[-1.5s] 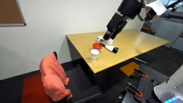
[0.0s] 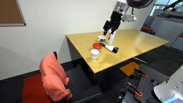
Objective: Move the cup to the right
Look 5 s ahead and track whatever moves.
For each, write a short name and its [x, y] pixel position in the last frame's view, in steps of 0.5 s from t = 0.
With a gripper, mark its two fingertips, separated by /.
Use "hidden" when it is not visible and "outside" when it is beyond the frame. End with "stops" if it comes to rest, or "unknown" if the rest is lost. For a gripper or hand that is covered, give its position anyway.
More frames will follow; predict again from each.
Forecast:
white paper cup: [94, 55] [94, 55] [94, 55] [94, 55] [94, 55] [94, 55] [94, 54] [97, 52] [105, 49] [116, 46] [122, 42]
gripper: [111, 34]/[105, 35] [109, 41]/[103, 42] [108, 42]/[101, 43] [107, 46]/[100, 47] [103, 50]/[96, 51] [101, 52]/[96, 53] [98, 53]/[97, 54] [99, 52]/[99, 52] [110, 46]/[110, 46] [120, 45]/[120, 45] [127, 43]/[127, 42]

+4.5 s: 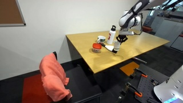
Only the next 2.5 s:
white paper cup: [117, 46] [122, 42] [123, 41] [121, 40] [120, 41] [120, 42]
gripper: [120, 45]/[120, 45] [127, 42]/[127, 42] [127, 40]/[127, 40] [125, 41]/[124, 41] [123, 40]/[123, 40] [124, 39]/[121, 38]

